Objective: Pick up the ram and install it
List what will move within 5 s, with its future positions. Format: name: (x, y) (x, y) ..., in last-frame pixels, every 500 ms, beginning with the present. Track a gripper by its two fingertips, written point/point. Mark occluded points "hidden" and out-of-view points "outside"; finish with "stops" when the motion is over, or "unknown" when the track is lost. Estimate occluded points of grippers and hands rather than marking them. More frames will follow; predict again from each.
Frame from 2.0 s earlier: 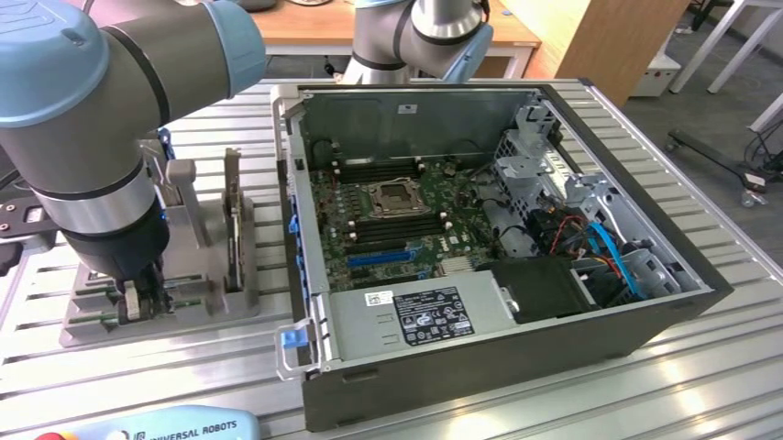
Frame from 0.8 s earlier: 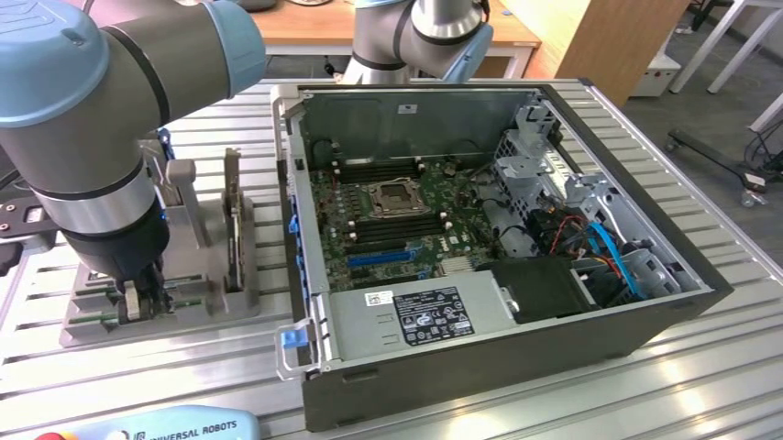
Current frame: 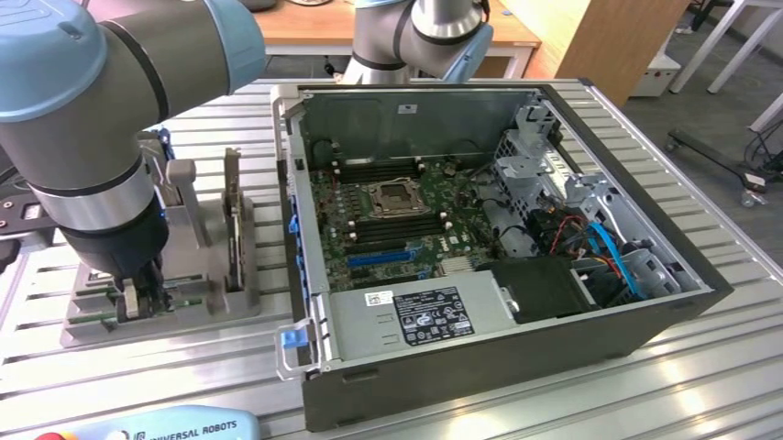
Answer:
green RAM stick: (137, 313) (136, 311) (134, 309) (132, 306) (129, 302) (127, 298) (123, 294) (120, 291) (117, 286) (114, 282) (111, 277)
gripper: (157, 305)/(157, 307) (156, 303)/(156, 305) (155, 301)/(155, 302) (153, 297)/(153, 299) (151, 293)/(151, 295) (149, 289)/(148, 291) (146, 285)/(146, 287) (144, 281)/(144, 283) (142, 277)/(142, 279) (139, 272)/(139, 274) (137, 268)/(137, 270)

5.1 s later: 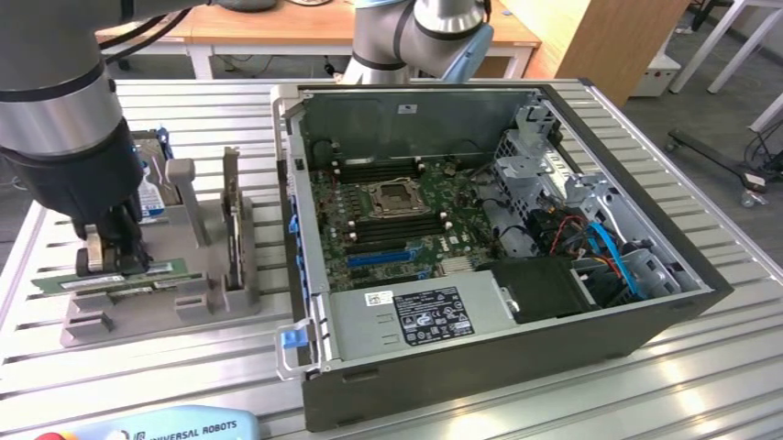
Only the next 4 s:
green RAM stick: (110, 276) (107, 271) (104, 267) (101, 262) (96, 255) (93, 249) (88, 243) (83, 236) (79, 230)
gripper: (136, 267)/(136, 269) (134, 263)/(134, 264) (131, 258)/(131, 260) (128, 252)/(128, 254) (125, 246)/(124, 248) (121, 240)/(121, 241) (117, 233)/(117, 235) (113, 226)/(113, 228) (110, 219)/(110, 221)

